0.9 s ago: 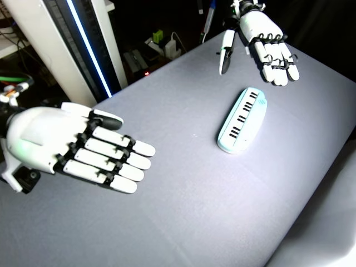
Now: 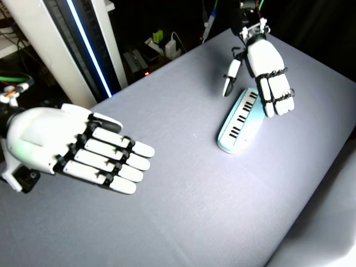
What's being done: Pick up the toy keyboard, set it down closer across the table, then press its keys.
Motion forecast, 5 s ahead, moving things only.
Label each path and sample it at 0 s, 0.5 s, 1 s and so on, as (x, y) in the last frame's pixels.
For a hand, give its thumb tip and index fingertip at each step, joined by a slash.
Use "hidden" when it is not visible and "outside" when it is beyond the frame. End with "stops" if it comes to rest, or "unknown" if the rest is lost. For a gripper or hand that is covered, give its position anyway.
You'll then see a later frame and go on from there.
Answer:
light blue toy keyboard: (243, 120) (243, 120) (243, 120) (241, 118) (223, 121) (188, 146) (173, 159) (175, 161) stops
left robot hand: (121, 127)/(155, 152) (121, 129)/(154, 153) (121, 130)/(154, 154) (121, 131)/(154, 155) (121, 131)/(154, 155) (120, 128)/(153, 153) (124, 129)/(157, 153) (131, 133)/(164, 154) (137, 137)/(170, 155) (147, 133)/(176, 159) (139, 135)/(172, 154)
right robot hand: (225, 96)/(270, 117) (226, 102)/(266, 125) (227, 108)/(262, 133) (225, 108)/(260, 133) (210, 109)/(240, 135) (181, 128)/(198, 161) (185, 126)/(201, 158) (212, 109)/(236, 131) (240, 92)/(270, 104) (252, 78)/(290, 82) (249, 77)/(287, 80)

